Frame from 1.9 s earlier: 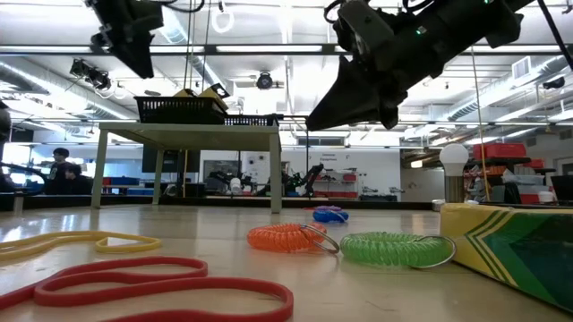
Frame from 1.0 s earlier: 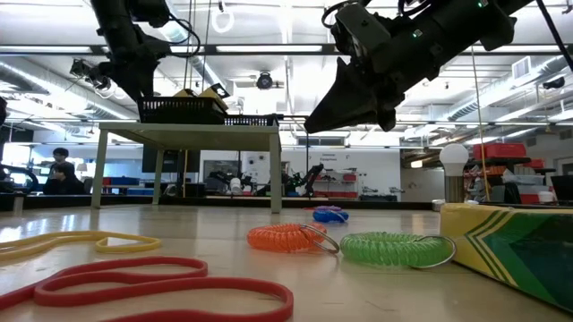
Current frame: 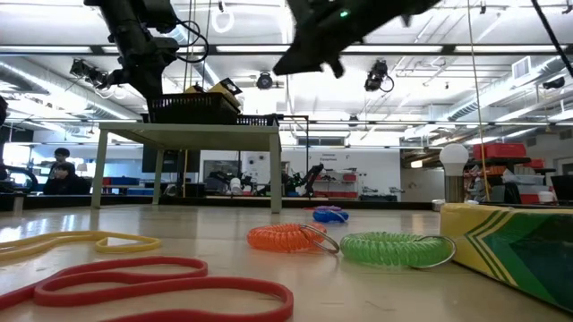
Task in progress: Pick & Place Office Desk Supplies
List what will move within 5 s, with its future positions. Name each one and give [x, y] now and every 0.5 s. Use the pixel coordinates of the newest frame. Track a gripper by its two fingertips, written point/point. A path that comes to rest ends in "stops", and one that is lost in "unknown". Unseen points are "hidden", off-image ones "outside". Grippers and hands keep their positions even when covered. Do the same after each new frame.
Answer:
robot's left gripper: [158, 106]/[161, 104] [160, 105]/[163, 104] [161, 105]/[164, 103] [165, 104]/[168, 102] [165, 104]/[168, 102] [166, 103]/[168, 102] [174, 100]/[175, 99] [186, 79]/[190, 76] [195, 73]/[198, 71] [203, 84]/[205, 89] [202, 85]/[203, 86]
robot's right gripper: [274, 71]/[274, 71] [241, 91]/[241, 91] [229, 92]/[229, 92] [230, 88]/[230, 88] [238, 94]/[238, 94] [235, 99]/[235, 99] [231, 91]/[231, 91] [231, 87]/[232, 87] [237, 80]/[238, 81] stops

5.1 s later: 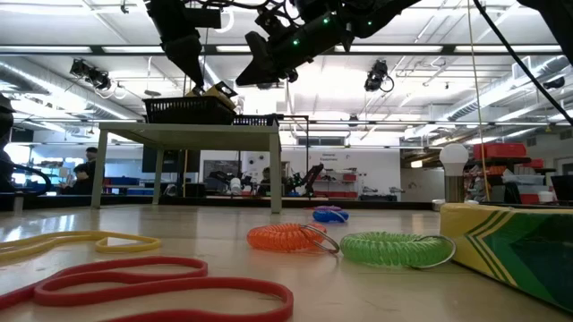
black plastic basket: [190, 110] [190, 110] [190, 110] [192, 110] [202, 110] [212, 111] [209, 111] stops
yellow crayon box: [192, 102] [194, 101] [191, 103] [192, 103] [202, 104] [212, 104] [209, 104] [209, 105] [209, 105] [208, 103] [207, 101]
yellow crayon box: [216, 101] [217, 101] [217, 101] [218, 101] [228, 103] [236, 104] [234, 101] [234, 103] [235, 103] [234, 99] [233, 95]
robot's left gripper: [202, 85]/[202, 85] [202, 64]/[203, 65] [166, 51]/[167, 51] [147, 98]/[147, 98] [164, 104]/[164, 104] [180, 102]/[180, 102] [184, 104]/[184, 104] [187, 91]/[188, 91] [166, 110]/[167, 109] [176, 106]/[176, 106] [179, 105]/[179, 105]
robot's right gripper: [237, 81]/[238, 81] [239, 84]/[239, 84] [243, 88]/[243, 88] [270, 85]/[270, 85] [273, 83]/[273, 83] [272, 101]/[272, 101] [252, 100]/[252, 100] [249, 95]/[249, 95] [259, 104]/[259, 104] [252, 107]/[253, 107] [253, 108]/[253, 108]

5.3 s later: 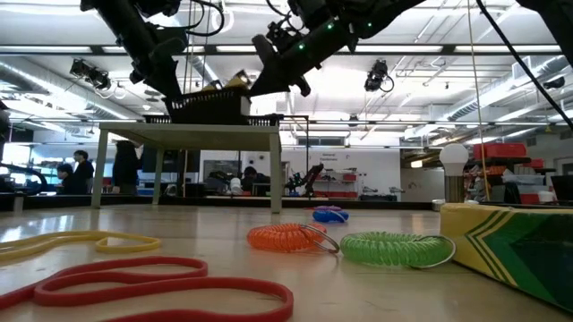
yellow crayon box: [207, 99] [206, 102] [204, 104] [203, 103] [202, 101] [199, 95] [195, 80] [198, 89] [200, 96] [195, 95] [194, 95]
robot's left gripper: [182, 104]/[182, 103] [193, 101]/[194, 100] [207, 82]/[211, 81] [215, 88]/[218, 96] [217, 90]/[218, 92] [215, 73]/[215, 74] [195, 50]/[195, 50] [196, 60]/[196, 60] [194, 75]/[197, 74] [184, 66]/[197, 64] [165, 62]/[176, 59]
robot's right gripper: [250, 93]/[251, 93] [249, 88]/[249, 88] [249, 89]/[250, 89] [248, 88]/[248, 89] [247, 88]/[247, 88] [247, 88]/[247, 88] [247, 88]/[247, 88] [247, 88]/[247, 88] [247, 88]/[247, 88] [247, 89]/[247, 89] [261, 92]/[263, 93]

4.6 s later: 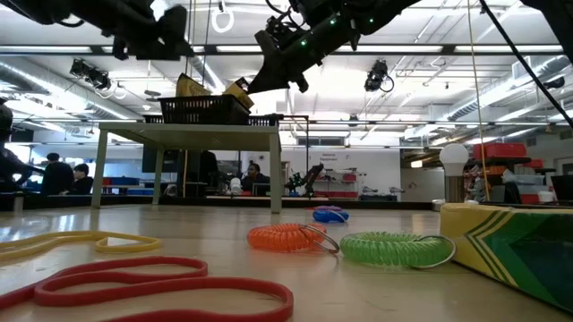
black plastic basket: [204, 110] [204, 110] [204, 110] [205, 110] [211, 110] [218, 109] [223, 109] stops
yellow crayon box: [194, 95] [194, 95] [194, 95] [195, 95] [200, 95] [202, 95] [206, 96] [206, 96] [206, 96] [206, 96] hidden
blue coil keychain: [330, 216] [330, 216] [330, 216] [330, 216] [330, 216] [330, 216] [330, 216] [330, 216] [330, 216] [332, 202] [335, 168]
robot's left gripper: [181, 60]/[195, 56] [161, 70]/[168, 69] [159, 106]/[159, 106] [171, 119]/[172, 118] [177, 117]/[177, 117] [182, 117]/[182, 117] [188, 111]/[188, 111] [177, 95]/[177, 95] [182, 80]/[182, 80] [225, 63]/[225, 63] [271, 73]/[271, 72]
robot's right gripper: [249, 89]/[249, 89] [263, 94]/[263, 94] [259, 90]/[259, 90] [256, 98]/[257, 98] [244, 89]/[244, 89] [238, 86]/[239, 86] [234, 94]/[234, 94] [266, 79]/[266, 79] [330, 109]/[330, 109] [338, 191]/[345, 194] [330, 217]/[332, 217]

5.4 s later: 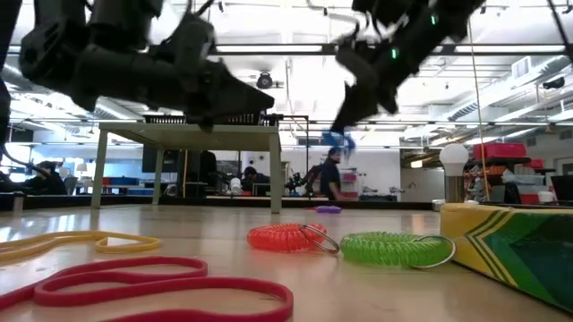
blue coil keychain: [338, 141] [282, 100] [267, 108] hidden hidden hidden hidden hidden hidden hidden hidden
yellow rubber band: [72, 245] [72, 245] [72, 245] [72, 245] [72, 245] [72, 245] [72, 245] [72, 245] [72, 245] [72, 245] [117, 180]
robot's left gripper: [276, 104]/[276, 103] [240, 113]/[240, 113] [240, 115]/[240, 115] [245, 115]/[245, 115] [246, 107]/[247, 107] [245, 112]/[246, 111] [278, 112]/[278, 111] [291, 158]/[292, 157] [171, 184]/[160, 177] [116, 226]/[103, 227] [97, 212]/[97, 212]
robot's right gripper: [332, 134]/[333, 134] [281, 77]/[282, 77] [255, 104]/[257, 104] [270, 69]/[275, 71] [259, 49]/[259, 50] [286, 69]/[286, 69] [366, 100]/[366, 100] [385, 114]/[385, 115] stops

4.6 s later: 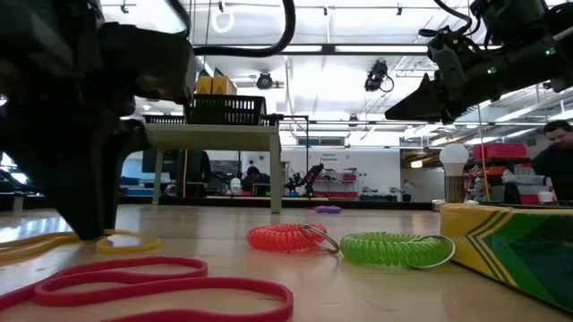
yellow rubber band: [72, 245] [129, 163] [181, 62] hidden [193, 102] hidden [180, 112] [178, 112] [175, 113] hidden hidden
robot's left gripper: [104, 233]/[93, 234] [120, 174]/[120, 174] [205, 21]/[206, 21] outside [194, 61]/[194, 61] [186, 107]/[186, 107] [175, 105]/[181, 108] [175, 102]/[179, 103] [174, 103]/[181, 106] [179, 90]/[189, 92] [201, 80]/[203, 77]
robot's right gripper: [385, 115]/[385, 115] [385, 113]/[385, 114] [384, 112]/[385, 112] [384, 111]/[384, 112] [384, 110]/[384, 110] [384, 110]/[384, 110] [383, 109]/[384, 110] [383, 107]/[383, 108] [382, 102]/[382, 103] stops

